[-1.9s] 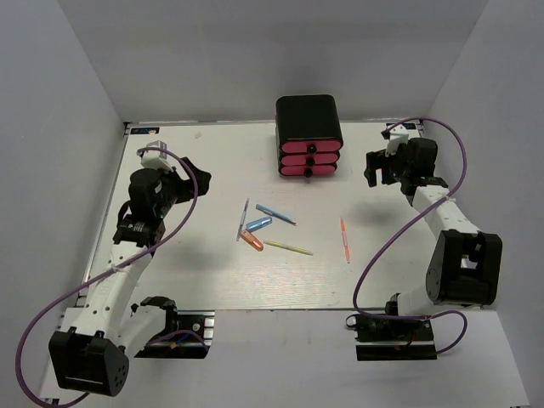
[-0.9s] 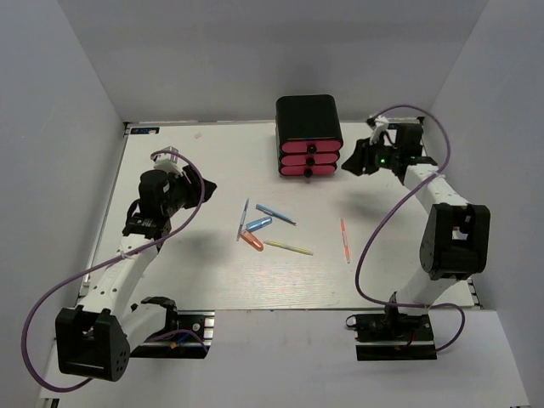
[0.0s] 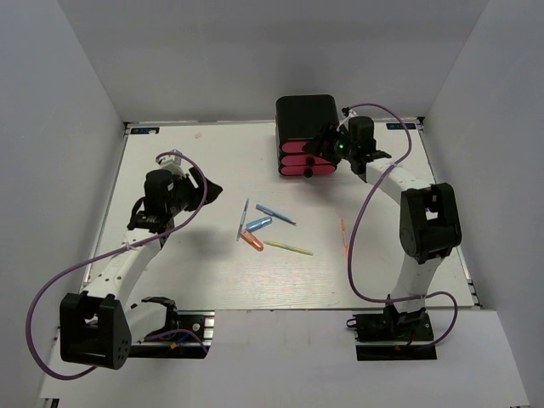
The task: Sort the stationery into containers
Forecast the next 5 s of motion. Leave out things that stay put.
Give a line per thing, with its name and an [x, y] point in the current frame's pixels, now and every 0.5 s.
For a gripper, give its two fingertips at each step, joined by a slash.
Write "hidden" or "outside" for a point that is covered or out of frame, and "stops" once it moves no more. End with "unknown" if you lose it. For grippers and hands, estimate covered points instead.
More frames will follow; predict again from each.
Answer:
pink top drawer: [309, 132] [310, 143] [312, 149] stops
thin light blue pen: [243, 219] [243, 219] [243, 219] [243, 219] [243, 221] [250, 209] [279, 164] [304, 126] [315, 149] hidden hidden
thin yellow pen: [288, 247] [288, 247] [288, 247] [288, 247] [294, 246] [304, 243] [307, 241] stops
short translucent orange case: [252, 241] [252, 241] [252, 241] [252, 241] [270, 250] [292, 262] stops
robot's left gripper: [206, 193]/[221, 188] [210, 200]/[223, 194] [228, 203]/[244, 197] [237, 210]/[251, 207] [246, 210]/[248, 210] [243, 200]/[244, 200] [280, 123]/[281, 123] [309, 116]/[310, 117] [312, 119]/[318, 126] [297, 109]/[314, 123] [244, 162]/[269, 164]
robot's right gripper: [304, 148]/[315, 153] [308, 157]/[314, 160] [305, 165]/[320, 171] [308, 179]/[324, 185] [319, 184]/[335, 187] [327, 195]/[332, 194] [326, 211]/[335, 205] [325, 219]/[335, 210] [326, 221]/[338, 210] [335, 225]/[347, 216] [344, 228]/[353, 223]

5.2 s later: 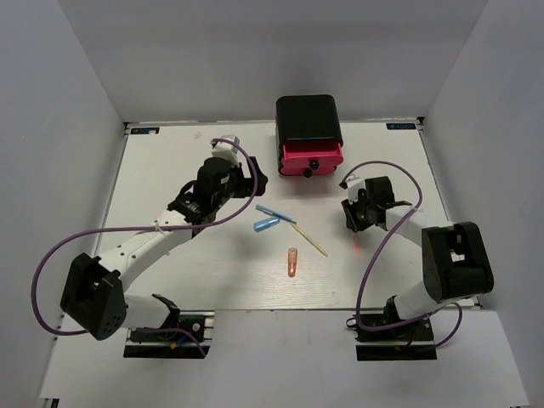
thin orange pen: [354, 236] [345, 218] [322, 160] [312, 141] [308, 147] stops
thin yellow pen: [309, 240] [309, 240] [309, 240] [309, 240] [309, 240] [309, 240] [309, 240] [309, 240] [309, 237] [310, 234] [311, 220]
robot's left gripper: [240, 178]/[265, 177] [248, 197]/[272, 197] [247, 203]/[270, 203] [245, 209]/[267, 210] [247, 211]/[268, 216] [250, 212]/[265, 216] [250, 214]/[265, 217] [247, 216]/[264, 218] [244, 216]/[263, 217] [239, 217]/[259, 217] [239, 219]/[258, 219]
robot's right gripper: [348, 226]/[351, 223] [335, 211]/[335, 210] [311, 146]/[311, 144] [302, 137]/[302, 135] [303, 152]/[305, 131] [323, 150]/[323, 149] [314, 190]/[321, 188] [313, 231]/[318, 223] [310, 246]/[316, 235] [313, 235]/[313, 234] [312, 230]/[313, 229]

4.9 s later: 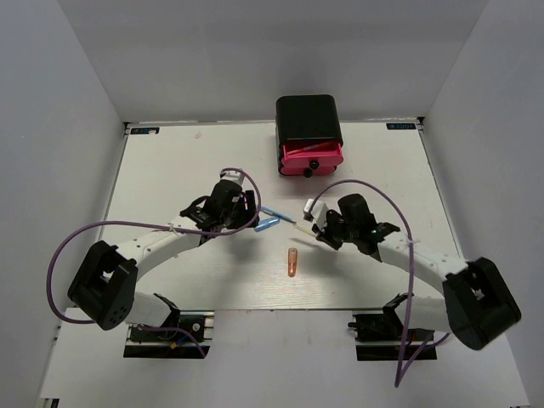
pink top drawer: [312, 149] [312, 149] [312, 149] [312, 149] [312, 149] [312, 149] [312, 149] [311, 147] [310, 138] [309, 131] [309, 130]
thin yellow pen: [314, 235] [299, 164] [302, 134] [311, 152] [312, 151] [312, 151] [312, 151] [312, 151] hidden hidden hidden
robot's right gripper: [316, 237]/[317, 236] [300, 164]/[301, 163] [302, 135]/[303, 134] [313, 146]/[316, 139] [320, 153]/[320, 153] [314, 187]/[321, 184] [310, 175]/[318, 179] [310, 169]/[315, 172] [310, 160]/[313, 161] [308, 151]/[312, 154] [308, 164]/[314, 167]

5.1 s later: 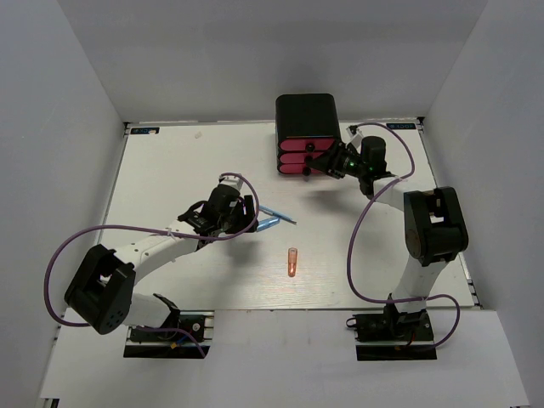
pink middle drawer: [307, 141] [307, 141] [307, 141] [307, 143] [310, 162] stops
short translucent blue case: [266, 224] [266, 224] [266, 224] [266, 224] [266, 224] hidden hidden [297, 164] hidden [303, 173] [305, 173]
robot's left gripper: [238, 223]/[257, 223] [238, 223]/[257, 223] [238, 221]/[259, 221] [242, 220]/[264, 220] [251, 218]/[272, 225] [257, 217]/[272, 225] [263, 227]/[268, 231] [296, 159]/[302, 163] [307, 158]/[313, 164] [300, 146]/[316, 159] [245, 194]/[262, 196]
robot's right gripper: [308, 163]/[314, 167] [307, 161]/[314, 165] [305, 160]/[312, 164] [307, 162]/[311, 164] [307, 178]/[316, 183] [310, 193]/[321, 195] [312, 200]/[325, 187] [324, 191]/[324, 191] [330, 196]/[332, 193] [325, 234]/[321, 211] [312, 260]/[300, 247]

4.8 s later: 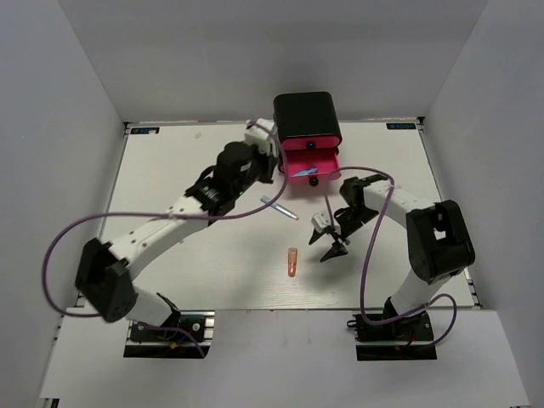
short translucent orange case: [292, 262] [292, 262] [293, 263] [293, 258] [301, 217] [306, 172] [310, 167] stops
robot's left gripper: [277, 159]/[277, 159] [227, 217]/[245, 215] [223, 220]/[241, 217] [222, 225]/[240, 220] [236, 224]/[255, 217] [250, 221]/[270, 214] [253, 223]/[272, 216] stops
robot's right gripper: [319, 261]/[309, 245] [305, 265]/[290, 251] [295, 259]/[281, 250] [299, 263]/[294, 259] [309, 218]/[309, 212] [309, 167]/[311, 161] [313, 167]/[316, 159] [322, 168]/[323, 167] [312, 198]/[320, 194] [309, 187]/[318, 188] [310, 181]/[317, 182]

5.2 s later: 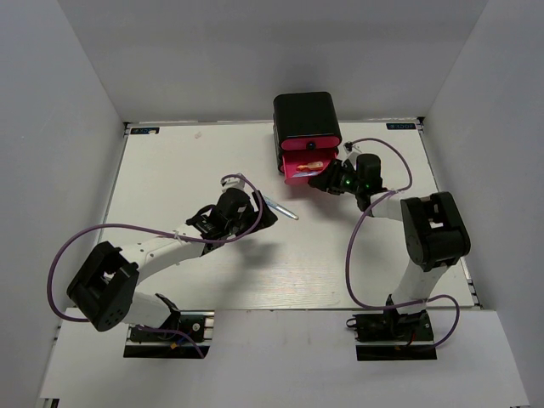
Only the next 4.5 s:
pink middle drawer: [311, 163] [309, 155] [307, 144] [305, 139] stops
robot's right gripper: [310, 181]/[315, 182] [309, 173]/[314, 174] [305, 159]/[310, 161] [303, 160]/[311, 163] [304, 160]/[309, 163] [303, 156]/[309, 161] [305, 172]/[312, 176] [304, 170]/[311, 173] [303, 165]/[310, 169] [304, 167]/[308, 170]

